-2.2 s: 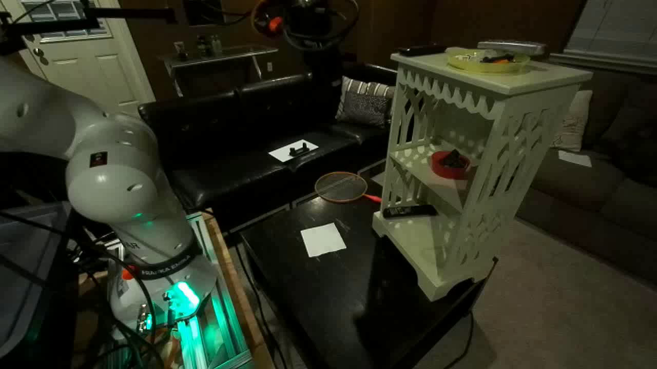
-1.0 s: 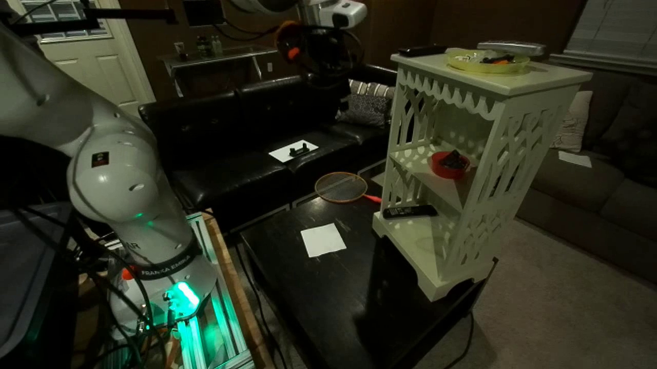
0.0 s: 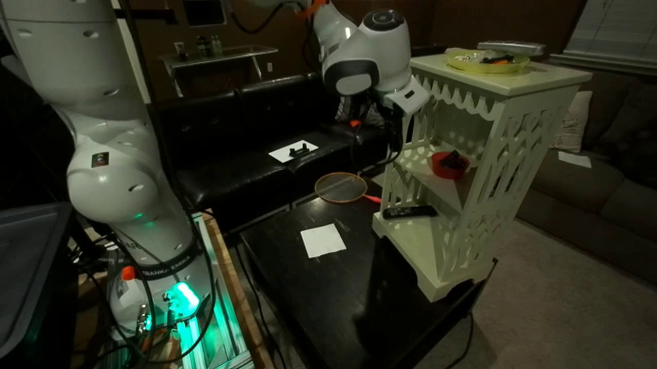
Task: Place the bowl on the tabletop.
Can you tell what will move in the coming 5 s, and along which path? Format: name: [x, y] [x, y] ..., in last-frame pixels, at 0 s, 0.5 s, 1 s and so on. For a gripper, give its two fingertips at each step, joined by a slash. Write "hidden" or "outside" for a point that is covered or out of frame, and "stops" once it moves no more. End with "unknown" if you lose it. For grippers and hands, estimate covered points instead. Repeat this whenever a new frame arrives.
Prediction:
red bowl with dark contents: [450, 164] [450, 164] [450, 164] [450, 164] [450, 164] [449, 163] [449, 163] [444, 164] [423, 175] [402, 186] [390, 204]
gripper: [399, 149]/[401, 125] [399, 149]/[400, 124] [395, 154]/[402, 130] [414, 170]/[425, 146] [436, 167]/[442, 153] [443, 167]/[444, 166] [444, 171]/[444, 170] [439, 176]/[439, 175] [419, 180]/[419, 180] [401, 191]/[401, 190] [390, 212]/[390, 211]

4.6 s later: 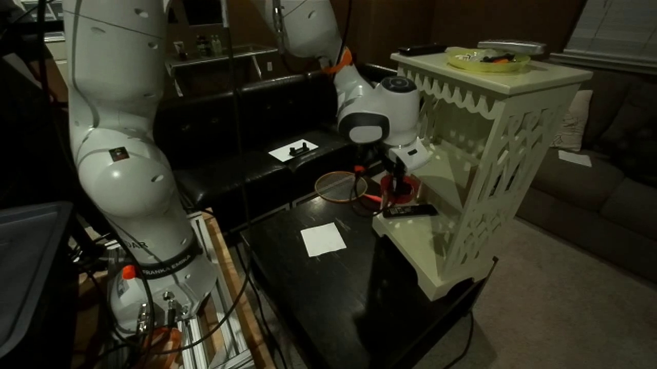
red bowl with dark contents: [398, 189] [388, 208] [386, 233] [388, 236] [377, 254] [377, 271] [380, 281] stops
gripper: [399, 196]/[399, 195] [389, 215]/[389, 214] [393, 241]/[393, 241] [397, 244]/[397, 243] [383, 264]/[383, 263] [385, 272]/[385, 271] [394, 282]/[393, 282] [396, 293]/[395, 291] [410, 296]/[401, 282] [427, 302]/[417, 276] [387, 295]/[384, 269]

